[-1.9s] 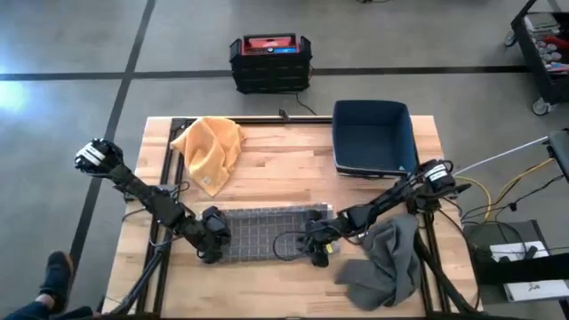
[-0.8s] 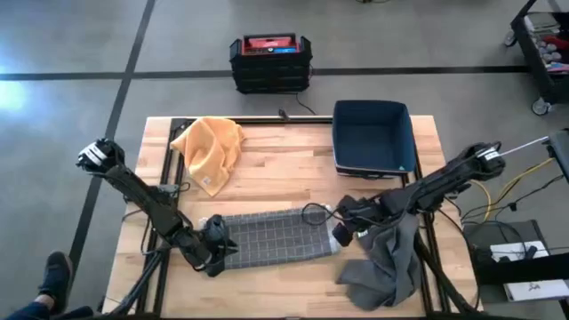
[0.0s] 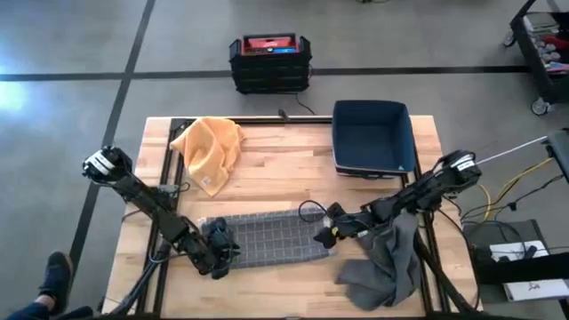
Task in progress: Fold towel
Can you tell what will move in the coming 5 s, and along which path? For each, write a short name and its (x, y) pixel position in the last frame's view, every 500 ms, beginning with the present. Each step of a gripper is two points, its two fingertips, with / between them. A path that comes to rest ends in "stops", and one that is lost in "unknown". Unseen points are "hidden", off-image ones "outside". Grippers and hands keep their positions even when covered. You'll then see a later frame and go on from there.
grey checked towel: (268, 238) (268, 239) (282, 235) (278, 233) (266, 235) (261, 237) (263, 237) (264, 237) (260, 238) (254, 241) (250, 243)
left gripper: (240, 246)/(240, 254) (243, 244)/(243, 251) (250, 245)/(250, 252) (252, 243)/(252, 250) (244, 244)/(244, 251) (242, 242)/(242, 249) (263, 235)/(264, 241) (262, 234)/(263, 241) (244, 241)/(244, 248) (236, 245)/(236, 252) (233, 245)/(233, 252)
right gripper: (314, 235)/(317, 240) (316, 234)/(317, 238) (340, 222)/(342, 226) (322, 220)/(324, 224) (290, 223)/(292, 226) (276, 224)/(278, 228) (274, 225)/(276, 228) (274, 225)/(276, 228) (268, 228)/(270, 231) (248, 236)/(250, 240) (235, 243)/(237, 246)

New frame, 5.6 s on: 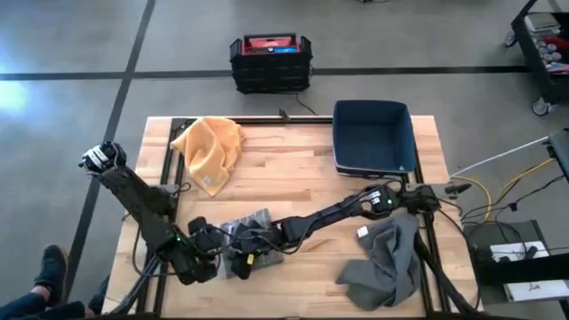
grey checked towel: (248, 244) (247, 245) (246, 245) (250, 246) (255, 246) (255, 246) (254, 246) (268, 238) (305, 216) (318, 212) (333, 209)
left gripper: (228, 246)/(229, 252) (226, 244)/(227, 250) (226, 244)/(227, 249) (229, 244)/(229, 248) (236, 247)/(236, 253) (239, 251)/(239, 257) (238, 253)/(239, 260) (240, 253)/(240, 260) (240, 254)/(241, 260) (241, 255)/(242, 261) (238, 234)/(241, 241)
right gripper: (224, 249)/(226, 252) (221, 249)/(223, 254) (236, 249)/(237, 256) (256, 247)/(258, 254) (266, 250)/(268, 256) (270, 249)/(271, 254) (273, 242)/(275, 246) (288, 228)/(290, 233) (302, 221)/(304, 226) (302, 219)/(304, 224) (312, 214)/(313, 219)

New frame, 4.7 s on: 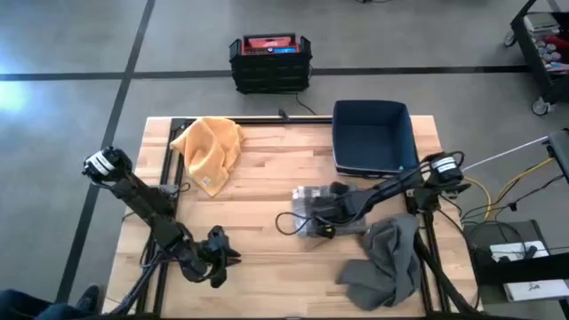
orange towel: (210, 152) (210, 152) (210, 152) (215, 156) (226, 171) (234, 182) (237, 188) (237, 188) (237, 188) (239, 191) (236, 202)
left gripper: (241, 255)/(242, 261) (236, 220)/(240, 227) (211, 179)/(220, 182) (231, 192)/(236, 194) (257, 218)/(258, 221) (244, 215)/(250, 221) (229, 208)/(239, 216) (219, 201)/(229, 208) (212, 197)/(220, 201) (217, 211)/(221, 214) (211, 234)/(214, 237)
right gripper: (311, 217)/(313, 221) (312, 212)/(314, 218) (301, 222)/(303, 228) (299, 223)/(300, 230) (297, 223)/(298, 230) (288, 218)/(289, 231) (280, 219)/(281, 233) (276, 229)/(277, 238) (272, 237)/(273, 242) (276, 237)/(277, 241) (280, 240)/(281, 244)

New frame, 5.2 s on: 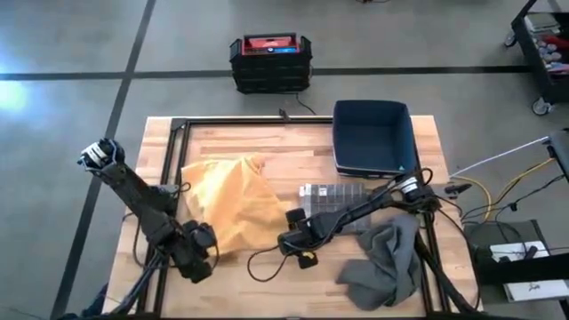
orange towel: (235, 206) (233, 212) (235, 215) (236, 215) (237, 215) (239, 215) (242, 219) (246, 223) (245, 223) (241, 217) (240, 216)
left gripper: (208, 244)/(211, 246) (205, 250)/(208, 253) (208, 252)/(212, 256) (195, 252)/(203, 259) (203, 246)/(210, 252) (212, 241)/(216, 246) (216, 240)/(219, 244) (218, 239)/(221, 243) (218, 239)/(221, 242) (224, 226)/(229, 230) (230, 233)/(235, 238)
right gripper: (282, 242)/(283, 245) (284, 243)/(285, 247) (286, 242)/(287, 245) (287, 240)/(288, 244) (280, 231)/(281, 238) (273, 222)/(273, 231) (273, 224)/(274, 233) (275, 229)/(276, 237) (274, 243)/(275, 251) (275, 244)/(276, 252) (269, 217)/(270, 226)

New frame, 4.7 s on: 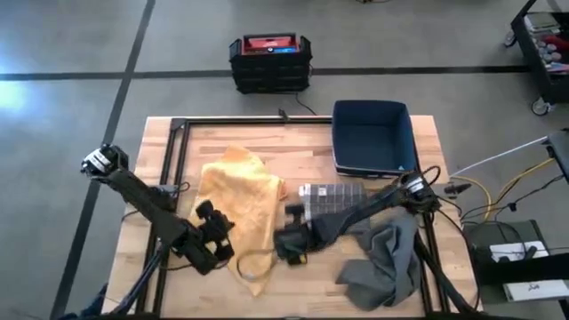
orange towel: (240, 216) (239, 216) (235, 207) (230, 197) (235, 197) (241, 197) (242, 198) (243, 199) (244, 201) (248, 209) (251, 217)
left gripper: (229, 223)/(235, 228) (231, 239)/(236, 245) (223, 232)/(227, 237) (215, 225)/(218, 228) stops
right gripper: (275, 236)/(276, 244) (266, 205)/(266, 214) (260, 212)/(260, 219) (253, 219)/(254, 223) (262, 227)/(263, 231) (269, 235)/(269, 239) (265, 235)/(266, 239) (262, 235)/(263, 240) (262, 239)/(263, 243) (273, 253)/(275, 258) (284, 268)/(287, 274)

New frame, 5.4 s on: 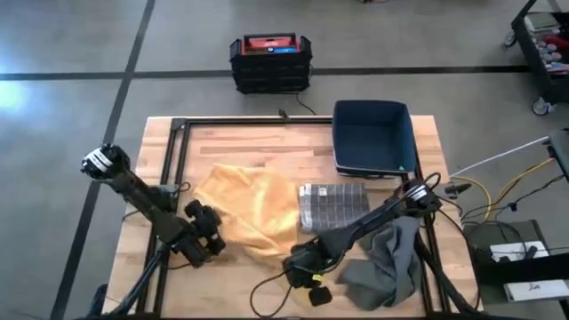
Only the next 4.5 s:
left gripper: (215, 225)/(219, 230) (232, 237)/(236, 242) (231, 242)/(234, 247) (225, 237)/(226, 241) (224, 233)/(226, 237) (223, 231)/(225, 235) (222, 229)/(224, 232) (229, 204)/(234, 212) (228, 213)/(232, 223) (222, 234)/(227, 244)
right gripper: (293, 280)/(297, 286) (286, 248)/(288, 257) (289, 253)/(292, 260) (289, 255)/(291, 260) (288, 252)/(289, 257) (277, 239)/(278, 244) (265, 226)/(267, 232) (267, 208)/(268, 216) stops

